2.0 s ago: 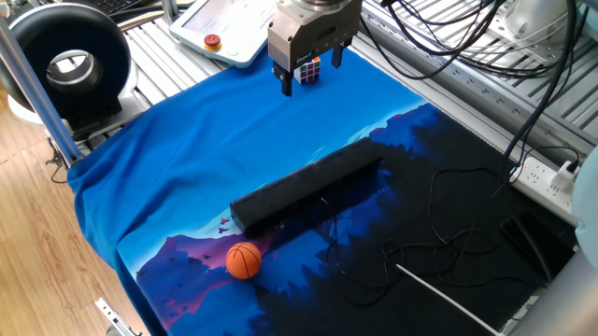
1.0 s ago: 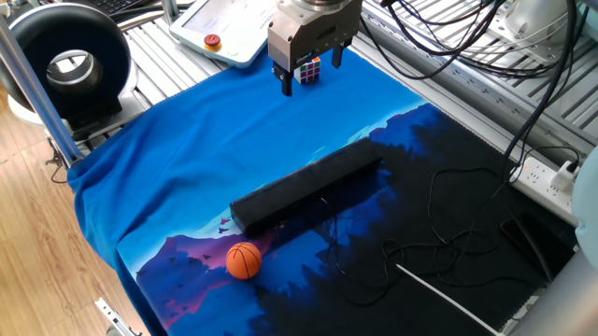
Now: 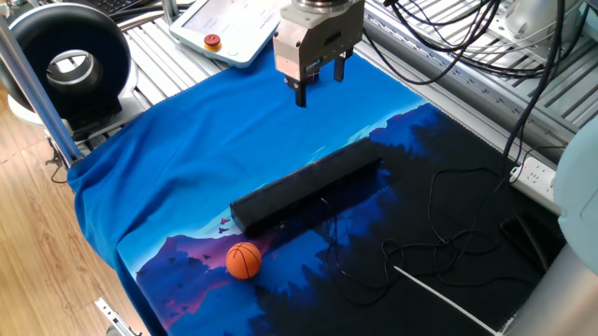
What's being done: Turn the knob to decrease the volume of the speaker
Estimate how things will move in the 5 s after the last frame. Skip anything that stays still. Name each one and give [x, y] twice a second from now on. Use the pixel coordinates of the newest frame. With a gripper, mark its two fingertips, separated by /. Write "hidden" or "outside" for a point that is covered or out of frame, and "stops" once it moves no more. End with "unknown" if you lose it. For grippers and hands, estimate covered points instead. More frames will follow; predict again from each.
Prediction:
gripper: [322, 94]/[324, 92] [324, 99]/[326, 97] [313, 98]/[316, 96] [305, 109]/[307, 107] [304, 123]/[306, 121] [307, 128]/[309, 126] [313, 135]/[315, 133] [297, 128]/[299, 127] [298, 145]/[301, 143] [301, 156]/[303, 154] [300, 157]/[302, 155]

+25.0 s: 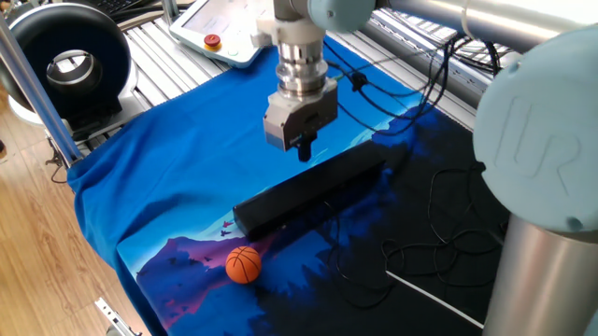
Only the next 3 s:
gripper: [306, 161]/[308, 160] [310, 143]/[312, 141] [313, 123]/[316, 121] [317, 93]/[320, 92] [336, 80]/[339, 78] [337, 86]/[339, 85] [331, 94]/[333, 93]

